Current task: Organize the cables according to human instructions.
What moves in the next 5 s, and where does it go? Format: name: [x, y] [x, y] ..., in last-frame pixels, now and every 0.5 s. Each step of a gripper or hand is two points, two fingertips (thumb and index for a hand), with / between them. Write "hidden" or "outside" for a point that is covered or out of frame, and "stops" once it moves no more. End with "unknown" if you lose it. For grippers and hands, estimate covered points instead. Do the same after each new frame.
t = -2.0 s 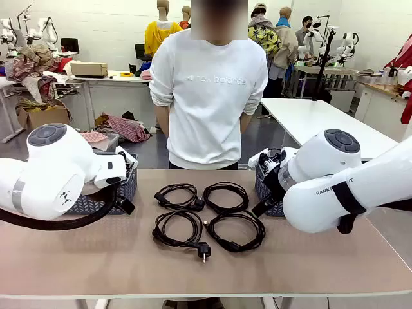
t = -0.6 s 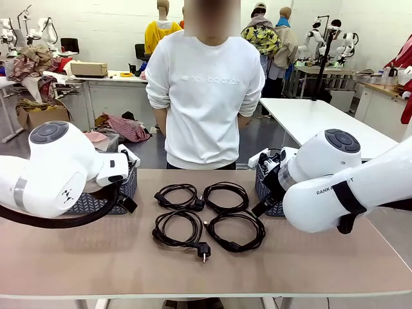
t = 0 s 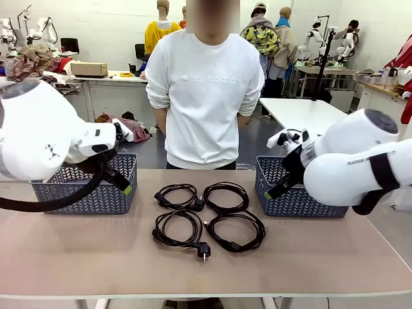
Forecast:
hand on the left: outside outside outside outside [171, 176]/[166, 184] [149, 167]/[143, 176] [128, 159]/[120, 168] [114, 153]/[105, 164] stops
robot's left gripper: [128, 192]/[110, 179] [117, 185]/[103, 172] [111, 182]/[100, 170] [104, 177]/[92, 167] [104, 178]/[92, 167] [104, 178]/[92, 167] [104, 178]/[92, 167] [104, 178]/[92, 167] [104, 178]/[92, 167] [118, 191]/[110, 174] [145, 210]/[145, 189]
robot's right gripper: [282, 183]/[265, 197] [294, 168]/[278, 180] [304, 160]/[289, 171] [307, 161]/[293, 172] stops

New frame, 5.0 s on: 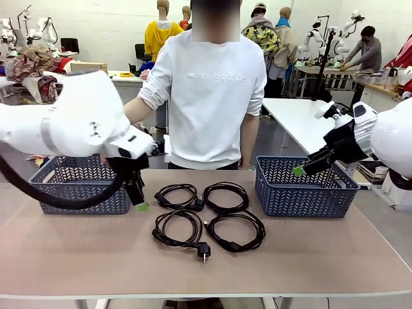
coiled black power cable: [181, 232] [181, 232] [181, 232] [181, 232] [181, 232] [181, 232] [181, 232] [181, 232] [181, 231] [178, 222] [169, 186]
robot's left gripper: [145, 210]/[145, 189] [158, 235]/[160, 213] [158, 242]/[162, 219] [159, 242]/[162, 219] [165, 249]/[170, 226] [174, 250]/[180, 228] [173, 252]/[179, 230] [175, 251]/[178, 239] [177, 246]/[178, 244] [176, 245]/[178, 241] [173, 205]/[174, 201]

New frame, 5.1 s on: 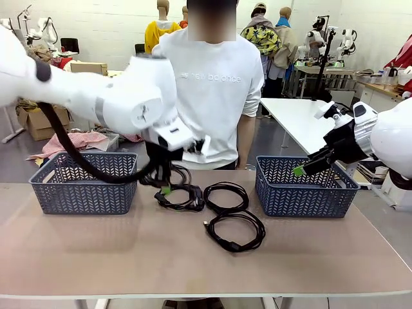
coiled black power cable: [167, 178] [139, 145] [118, 135] [118, 137] [111, 139] [98, 145] [91, 155] [89, 160] [89, 179] [89, 191] [89, 191]
robot's left gripper: [168, 194]/[169, 191] [136, 153]/[136, 150] [119, 147]/[119, 144] [120, 148]/[120, 146] [115, 149]/[114, 147] [98, 155]/[97, 152] [91, 166]/[91, 163] [91, 170]/[91, 167] [92, 173]/[90, 163] [90, 174]/[88, 158] [90, 173]/[87, 157]

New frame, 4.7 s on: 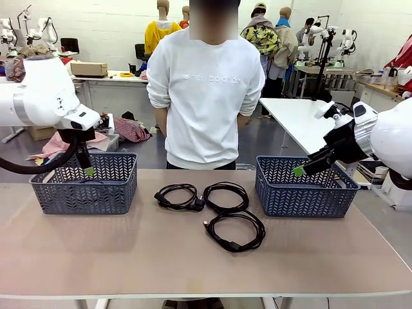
robot's left gripper: [90, 173]/[88, 158] [90, 173]/[87, 157] [92, 173]/[89, 157] [108, 175]/[103, 159] [113, 199]/[110, 180] [117, 207]/[114, 188] [116, 206]/[114, 187] [116, 206]/[114, 187] [116, 206]/[114, 187] [117, 206]/[114, 187] [137, 202]/[139, 181]

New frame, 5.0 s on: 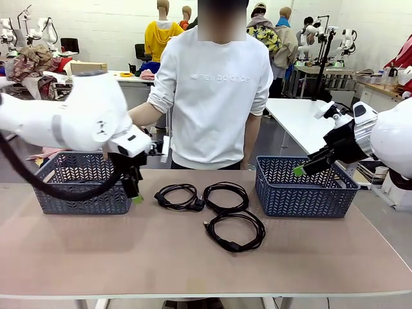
robot's left gripper: [137, 202]/[139, 181] [160, 201]/[163, 182] [166, 202]/[170, 184] [166, 202]/[170, 184] [167, 205]/[171, 187] [175, 208]/[179, 191] [175, 212]/[180, 196] [173, 214]/[178, 198] [173, 215]/[177, 201] [175, 213]/[177, 205] [176, 210]/[177, 209]

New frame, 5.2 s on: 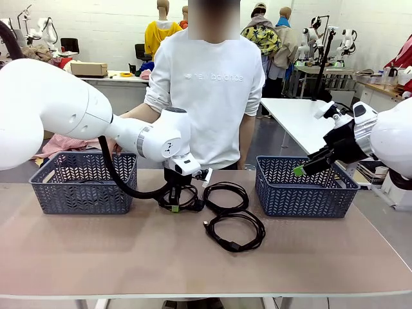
coiled black power cable: [180, 198] [180, 189] [158, 175] [130, 160] [107, 149] [100, 154] [95, 163] [96, 183] [97, 187] stops
hand on the left: [118, 153]/[110, 162] [128, 140]/[120, 149] [142, 149]/[136, 157] [157, 163]/[153, 170] [169, 174]/[166, 181] outside outside outside outside outside outside
robot's left gripper: [176, 211]/[177, 208] [177, 201]/[177, 199] [170, 171]/[171, 168] [132, 160]/[133, 157] [97, 165]/[97, 162] [93, 167]/[93, 164] [91, 172]/[91, 169] [90, 175]/[91, 169] [89, 178]/[90, 163] stops

